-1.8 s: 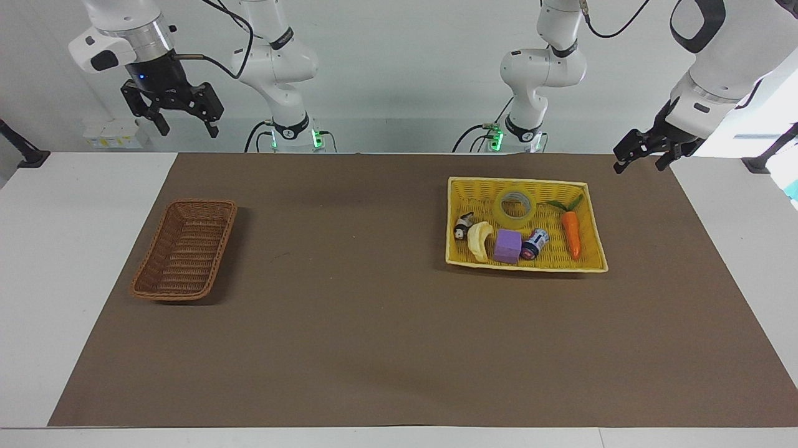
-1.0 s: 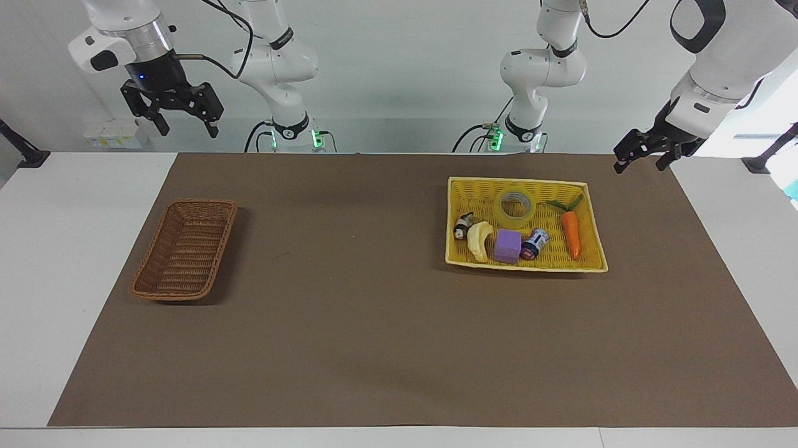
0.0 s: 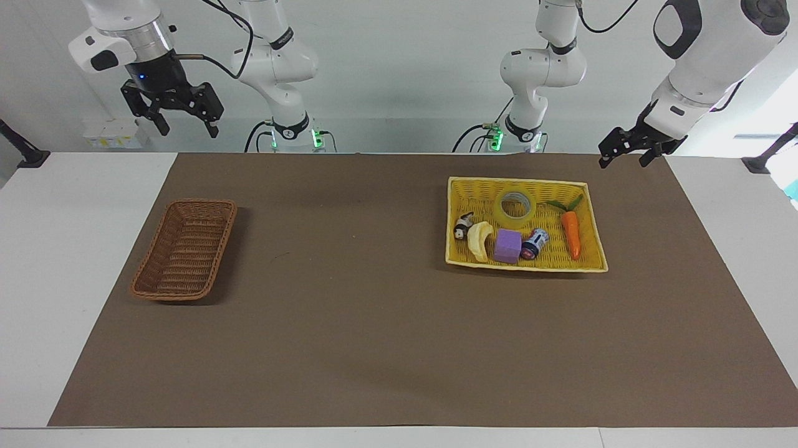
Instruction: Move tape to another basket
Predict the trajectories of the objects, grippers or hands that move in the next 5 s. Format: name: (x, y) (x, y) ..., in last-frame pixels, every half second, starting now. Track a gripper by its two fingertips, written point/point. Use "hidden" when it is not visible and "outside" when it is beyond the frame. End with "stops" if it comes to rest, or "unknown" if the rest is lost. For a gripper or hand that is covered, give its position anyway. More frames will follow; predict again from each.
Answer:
yellow tape roll: (514, 208) (514, 208) (514, 208) (514, 208) (514, 208) (514, 208) (511, 208) (508, 206) (512, 198) (500, 185) (445, 169)
robot's left gripper: (603, 166)/(640, 165) (589, 167)/(625, 166) (567, 168)/(602, 169) (545, 179)/(579, 181) (522, 191)/(554, 191) (514, 203)/(545, 203) (517, 210)/(532, 210) (519, 210)/(526, 210) (526, 203)/(533, 204) (503, 189)/(510, 190) (458, 177)/(465, 179)

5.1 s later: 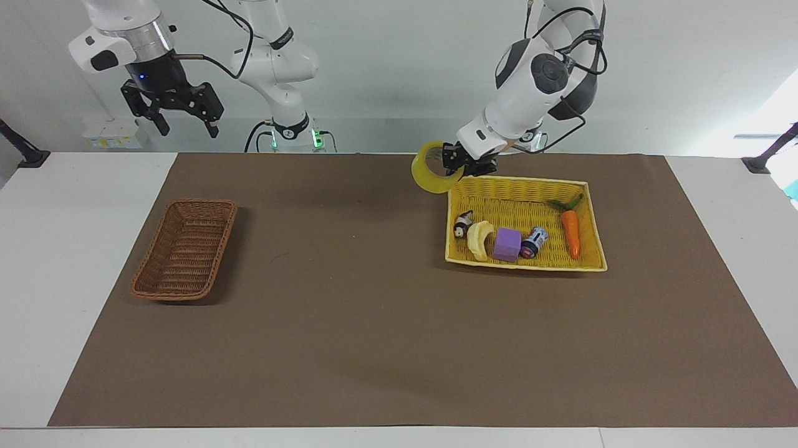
yellow tape roll: (436, 167) (396, 151) (376, 147) (375, 147) (374, 147) (374, 147) (374, 147) (374, 147) (367, 147) (363, 146) (348, 149)
robot's left gripper: (451, 176)/(458, 178) (406, 161)/(413, 165) (386, 156)/(394, 159) (385, 156)/(393, 159) (385, 156)/(392, 159) (385, 156)/(392, 159) (385, 156)/(392, 159) (385, 156)/(392, 159) (380, 156)/(387, 159) (371, 152)/(382, 157) (375, 131)/(405, 147)
robot's right gripper: (168, 132)/(213, 134) (168, 132)/(213, 134) (168, 132)/(213, 134) (168, 132)/(213, 134) (168, 131)/(214, 133) (238, 148)/(282, 141) (313, 158)/(350, 143) (336, 159)/(369, 139) (341, 160)/(368, 142) (353, 153)/(355, 151) (345, 155)/(345, 155)

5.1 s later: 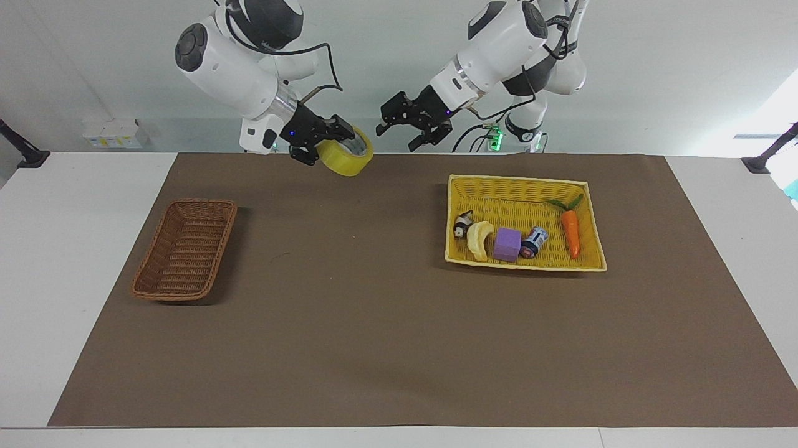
yellow tape roll: (345, 149) (293, 155) (266, 159) (192, 221) (185, 235) (187, 237) (189, 238) (183, 243) stops
robot's left gripper: (379, 131)/(409, 147) (452, 170)/(480, 175) (523, 192)/(551, 195) (593, 198)/(629, 203) (631, 179)/(671, 179) stops
robot's right gripper: (341, 156)/(341, 156) (290, 161)/(290, 161) (231, 179)/(231, 179) (182, 230)/(182, 230) (183, 241)/(183, 241) (188, 242)/(190, 241) (178, 243)/(196, 234) (142, 245)/(169, 235) (135, 236)/(176, 226) (170, 199)/(213, 200) (154, 156)/(198, 158)

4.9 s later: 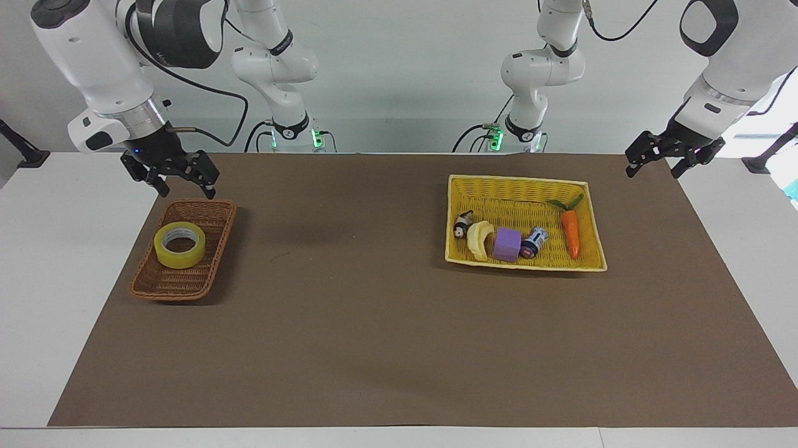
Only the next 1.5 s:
robot's right gripper: (158, 165)/(202, 167) (158, 144)/(201, 147) stops

